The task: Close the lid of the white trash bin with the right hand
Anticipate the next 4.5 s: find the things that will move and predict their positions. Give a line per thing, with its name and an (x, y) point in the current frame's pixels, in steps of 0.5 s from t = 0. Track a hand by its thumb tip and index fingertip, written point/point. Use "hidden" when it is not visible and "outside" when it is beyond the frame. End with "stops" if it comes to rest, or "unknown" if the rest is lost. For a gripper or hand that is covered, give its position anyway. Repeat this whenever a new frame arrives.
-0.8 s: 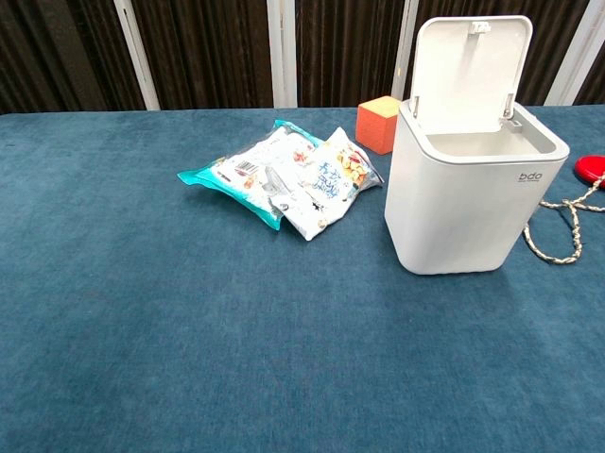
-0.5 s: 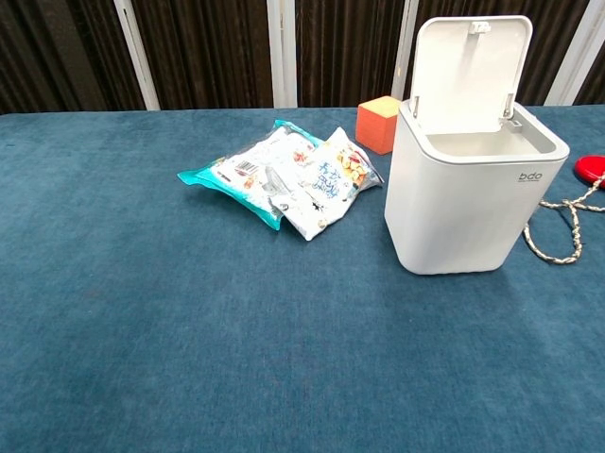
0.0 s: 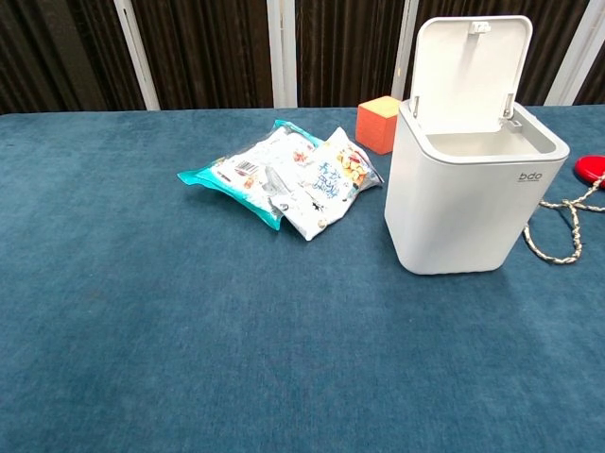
white trash bin lid: (468, 75) (468, 75) (468, 75) (468, 75) (475, 75) (480, 99) (482, 120) (480, 130) stops
right hand: outside outside outside (567, 21)/(519, 8) (560, 26)/(515, 25) (569, 63)/(514, 75) (572, 100)/(510, 122) (557, 127)/(497, 144) (559, 121)/(500, 129) (586, 77)/(527, 51)

